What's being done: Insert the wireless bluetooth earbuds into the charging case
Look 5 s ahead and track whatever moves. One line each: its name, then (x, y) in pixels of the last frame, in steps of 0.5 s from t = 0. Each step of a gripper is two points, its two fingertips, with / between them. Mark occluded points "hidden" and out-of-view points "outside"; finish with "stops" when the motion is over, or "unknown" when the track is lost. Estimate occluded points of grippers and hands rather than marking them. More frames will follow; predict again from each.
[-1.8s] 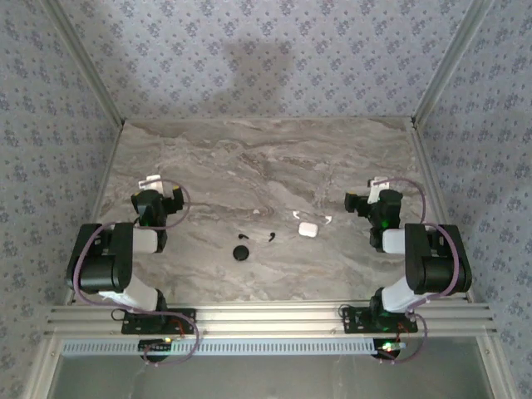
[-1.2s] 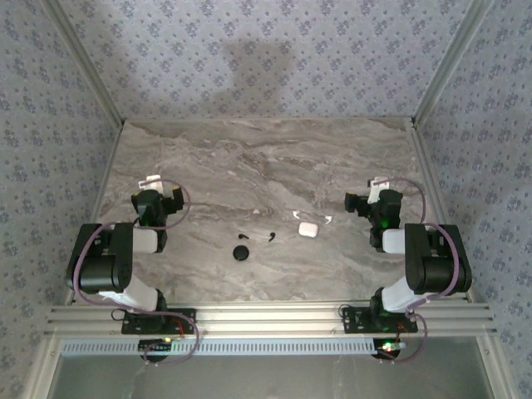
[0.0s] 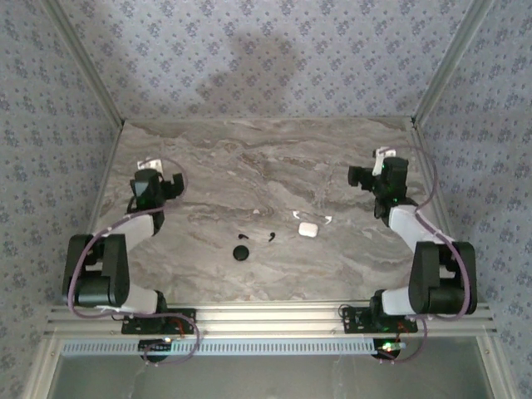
white charging case: (308, 229) (308, 229) (308, 229) (308, 229) (308, 229) (308, 229) (307, 219) hidden hidden (278, 197) (274, 199)
robot's left gripper: (145, 180)/(174, 175) (192, 184)/(220, 185) (196, 206)/(224, 204) (199, 210)/(226, 209) (200, 213)/(226, 209) (201, 213)/(225, 210) (216, 208)/(237, 209) (233, 201)/(251, 208) (253, 200)/(267, 215) (262, 195)/(276, 210) (267, 193)/(280, 207)
robot's right gripper: (355, 168)/(384, 170) (326, 191)/(356, 197) (306, 222)/(335, 229) (296, 229)/(323, 232) (298, 230)/(321, 233) (300, 228)/(317, 230) (299, 215)/(315, 218) (293, 195)/(306, 199) (285, 187)/(296, 192) (273, 194)/(283, 197) (269, 197)/(279, 201)

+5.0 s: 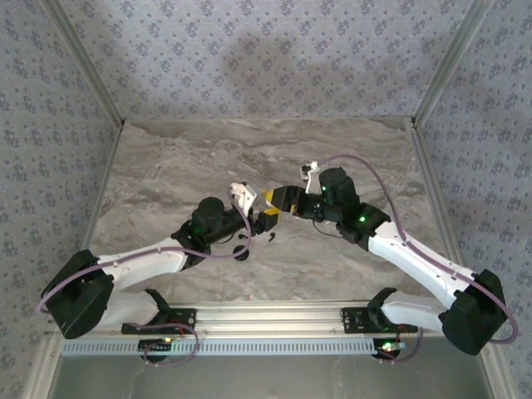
white charging case: (274, 199) (270, 199) (272, 200) (275, 201) (277, 202) (280, 202) (283, 203) (280, 215) stops
robot's left gripper: (267, 193)/(280, 207) (271, 195)/(279, 204) (271, 197)/(275, 202) (276, 202)/(277, 207) (281, 202)/(281, 208) (282, 203)/(282, 208) (274, 201)/(277, 215) (274, 210)/(275, 225) (278, 216)/(278, 228) stops
robot's right gripper: (270, 197)/(280, 201) (268, 198)/(278, 202) (273, 196)/(289, 196) (292, 196)/(303, 182) (286, 209)/(287, 194) (285, 206)/(285, 203) (291, 205)/(291, 202) (289, 219)/(289, 215) (285, 221)/(285, 218) (285, 225)/(284, 213) (285, 223)/(285, 204)

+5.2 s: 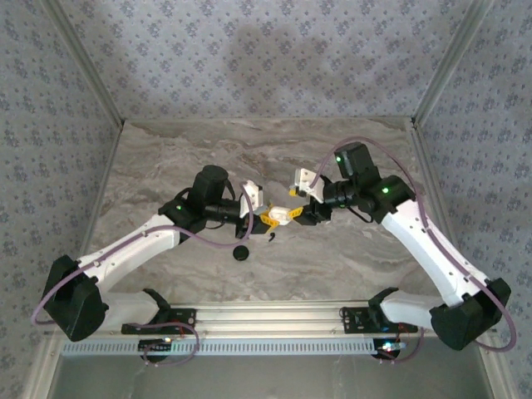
white charging case: (279, 216) (280, 217) (282, 209) (278, 207) (274, 205) (273, 206) (273, 206) (271, 204) stops
robot's left gripper: (278, 217)/(278, 223) (279, 219)/(279, 225) (281, 213)/(281, 219) (274, 212)/(276, 216) (273, 210)/(275, 214) (272, 209)/(274, 213) (272, 210)/(274, 214) (270, 209)/(273, 212) stops
robot's right gripper: (289, 214)/(291, 195) (290, 207)/(293, 189) (301, 196)/(308, 181) (313, 196)/(326, 193) (325, 211)/(338, 214) (329, 211)/(343, 215) (328, 213)/(341, 215) (324, 215)/(336, 217) (317, 211)/(329, 214) (323, 208)/(336, 208) (320, 215)/(332, 214)

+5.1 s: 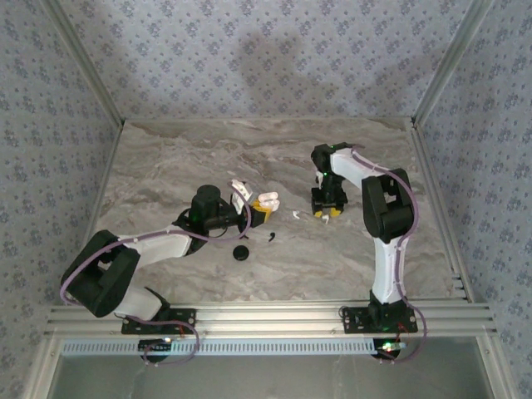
white charging case: (269, 202) (269, 202) (268, 202) (268, 203) (270, 203) (275, 202) (283, 203) (286, 204) (285, 200) stops
white earbud: (326, 219) (326, 219) (327, 219) (328, 219) (329, 219) hidden hidden (291, 199) stops
robot's left gripper: (268, 206)/(270, 210) (268, 206)/(270, 210) (267, 207)/(269, 210) (267, 207)/(269, 211) (266, 206)/(269, 210) (275, 206)/(277, 209) (284, 206)/(286, 210) (287, 206)/(289, 211) (286, 203)/(288, 208) stops
robot's right gripper: (320, 216)/(332, 215) (321, 217)/(331, 217) (322, 217)/(331, 216) (324, 217)/(331, 216) (325, 211)/(332, 211) (305, 183)/(311, 182) (292, 186)/(298, 183) (292, 194)/(298, 191) stops

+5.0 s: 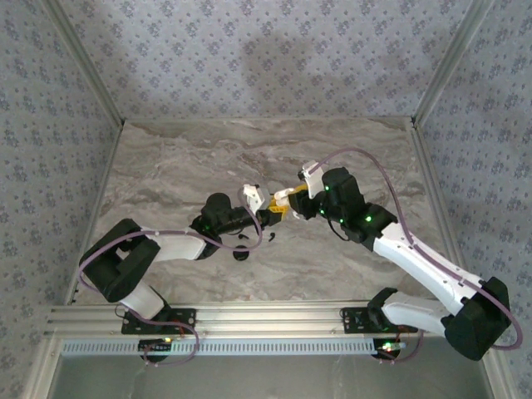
white charging case: (283, 199) (283, 198) (283, 196) (283, 196) (283, 196) (283, 197) (280, 197) (272, 195) (263, 193) stops
white earbud: (288, 199) (287, 198) (287, 198) (286, 198) (286, 198) (286, 199) (284, 199) (276, 197) (267, 194) stops
robot's left gripper: (285, 202)/(288, 207) (285, 201)/(287, 205) (285, 200)/(287, 204) (284, 199)/(286, 204) (284, 200)/(286, 204) (283, 201)/(285, 205) (281, 200)/(283, 205) (268, 197)/(271, 201) (261, 198)/(264, 202) stops
robot's right gripper: (290, 194)/(296, 191) (289, 195)/(295, 191) (285, 201)/(296, 194) (293, 191)/(306, 185) (291, 192)/(303, 188) (290, 196)/(303, 194) (288, 194)/(300, 191) (300, 192)/(313, 193) (305, 207)/(320, 206) (304, 211)/(317, 210) (296, 211)/(309, 209)

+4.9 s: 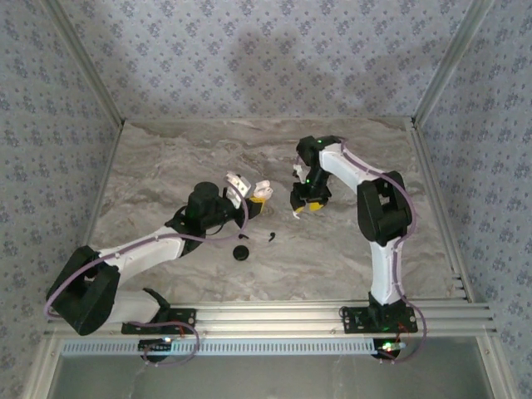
white charging case: (262, 192) (260, 193) (259, 193) (256, 192) (255, 195) (260, 200) (270, 195) (279, 190) (281, 185) (282, 182) (282, 181)
white earbud: (266, 193) (264, 193) (263, 194) (260, 193) (259, 195) (264, 201) (274, 196) (283, 192) hidden hidden hidden
robot's left gripper: (261, 196)/(264, 199) (258, 196)/(262, 199) (257, 198)/(261, 201) (254, 197)/(258, 200) (253, 199)/(256, 203) (258, 204)/(261, 208) (273, 194)/(276, 198) (279, 193)/(282, 197) (281, 189)/(283, 193) (282, 185)/(285, 190) (282, 184)/(285, 188)
robot's right gripper: (298, 211)/(311, 210) (290, 213)/(302, 211) (291, 213)/(302, 211) (294, 213)/(301, 212) (294, 213)/(300, 213) (295, 179)/(301, 180) (292, 174)/(298, 173) (283, 177)/(288, 176) (279, 180)/(285, 178) stops

